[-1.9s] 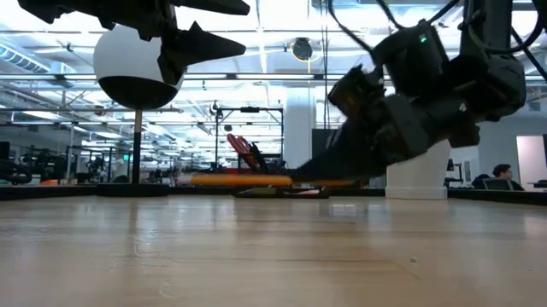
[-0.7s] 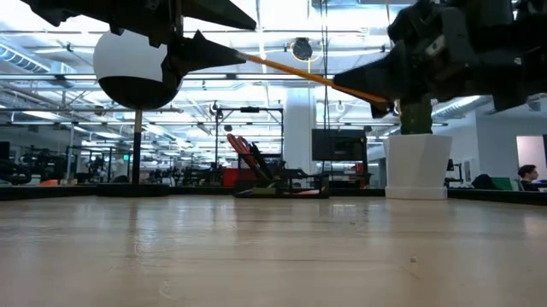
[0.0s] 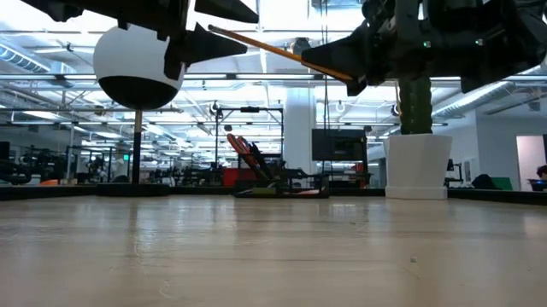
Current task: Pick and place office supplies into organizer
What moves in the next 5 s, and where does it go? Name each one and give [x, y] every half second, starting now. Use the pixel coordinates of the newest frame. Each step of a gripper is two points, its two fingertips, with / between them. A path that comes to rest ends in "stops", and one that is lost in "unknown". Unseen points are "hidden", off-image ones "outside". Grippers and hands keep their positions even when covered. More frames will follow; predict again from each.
orange pencil: [281, 53] [279, 49] [274, 67] [259, 88] [250, 92] [256, 106] [264, 128] [263, 139] [260, 146] [258, 152] [258, 152]
robot's left gripper: [248, 48]/[258, 20] [252, 53]/[260, 35] [256, 49]/[257, 47] [249, 66]/[251, 65] [244, 75]/[246, 75] [248, 82]/[249, 82] [261, 111]/[262, 111] [260, 120]/[264, 118] [277, 81]/[281, 76] [228, 57]/[227, 50] [171, 37]/[166, 30]
robot's right gripper: [303, 60]/[303, 61] [301, 55]/[301, 56] [301, 54]/[300, 57] [323, 60]/[318, 68] [343, 53]/[338, 60] [343, 38]/[337, 46] [343, 36]/[337, 44] [343, 40]/[338, 47] [345, 68]/[340, 76] [346, 73]/[341, 80] [372, 32]/[366, 40]

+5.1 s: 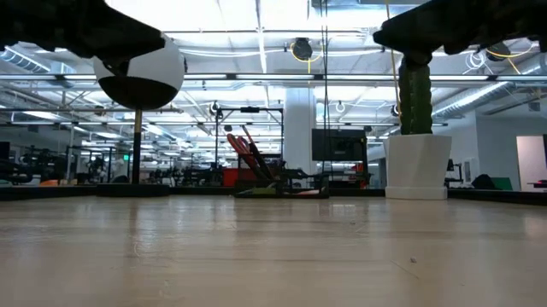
robot's left gripper: [166, 40]/[161, 33] [139, 23]/[133, 15] [133, 21]/[126, 14] [130, 49]/[124, 43] [126, 60]/[120, 54] stops
robot's right gripper: [379, 27]/[373, 36] [406, 5]/[399, 14] [439, 4]/[428, 14] [447, 21]/[435, 29] [457, 39]/[444, 46] [444, 39]/[436, 45] [457, 42]/[446, 49] [453, 65]/[442, 73] stops

